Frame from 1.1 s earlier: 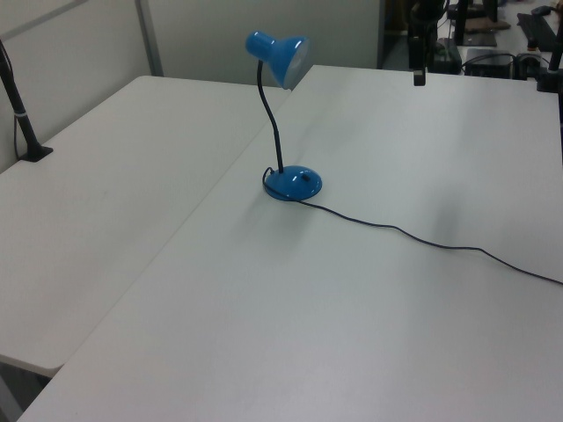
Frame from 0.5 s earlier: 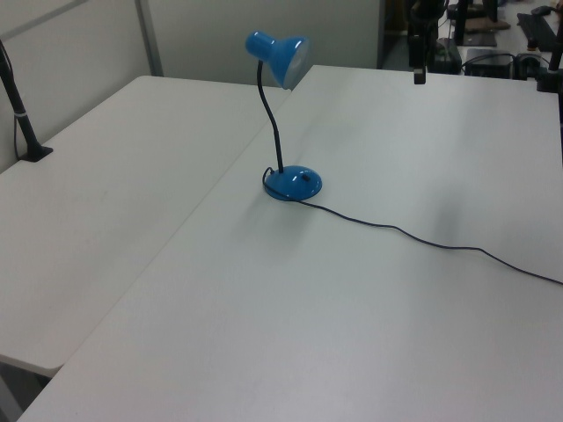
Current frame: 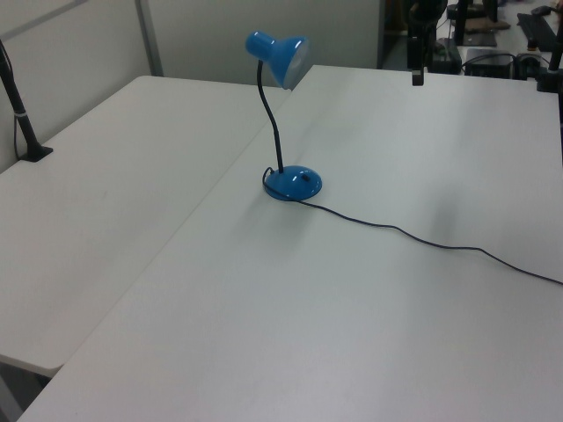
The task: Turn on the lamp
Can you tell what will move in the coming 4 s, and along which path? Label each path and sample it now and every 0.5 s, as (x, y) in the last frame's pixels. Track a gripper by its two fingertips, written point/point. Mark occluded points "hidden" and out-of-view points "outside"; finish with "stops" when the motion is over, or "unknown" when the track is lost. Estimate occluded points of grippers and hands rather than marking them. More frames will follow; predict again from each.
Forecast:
robot gripper: (417, 85)/(419, 83) (383, 103)/(385, 100) (336, 136)/(339, 134) (314, 163)/(315, 160) (302, 174)/(304, 171) (300, 176)/(302, 174) (294, 175)/(296, 172) (317, 150)/(319, 147) (385, 99)/(387, 96)

